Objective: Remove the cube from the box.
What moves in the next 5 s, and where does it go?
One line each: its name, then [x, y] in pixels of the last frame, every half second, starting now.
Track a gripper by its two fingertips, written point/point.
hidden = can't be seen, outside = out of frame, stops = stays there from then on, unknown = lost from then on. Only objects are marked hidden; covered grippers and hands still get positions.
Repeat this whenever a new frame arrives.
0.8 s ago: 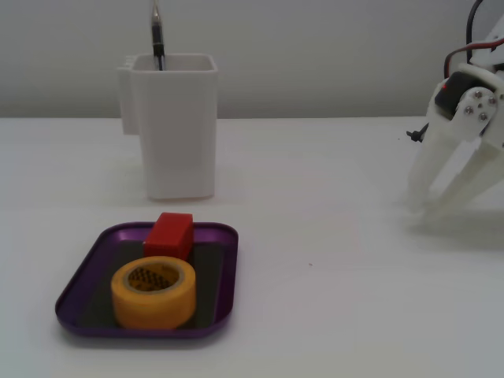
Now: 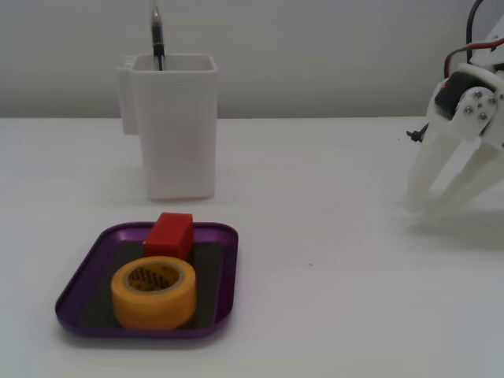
red block: [169, 240] [169, 240] [169, 240] [169, 240] [169, 240] [169, 240] [169, 240] [148, 185] [209, 52] [326, 113] [382, 201]
white robot gripper: [413, 211]/[424, 220] [387, 157]/[398, 168] [360, 102]/[371, 116] [221, 129]/[285, 149] [106, 203]/[196, 224] [121, 217]/[205, 235] [142, 242]/[213, 252] [126, 186]/[178, 197] [185, 59]/[232, 74] [295, 119]/[345, 122] [351, 203]/[397, 204]

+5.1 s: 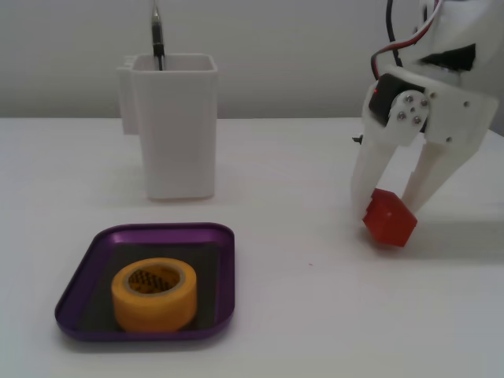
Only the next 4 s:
red block: [389, 217] [365, 231] stops
white robot gripper: [358, 218]/[403, 220] [341, 222]/[402, 238] [312, 152]/[371, 177] [330, 150]/[382, 183] [378, 188]/[406, 211] [409, 209]/[417, 218] stops

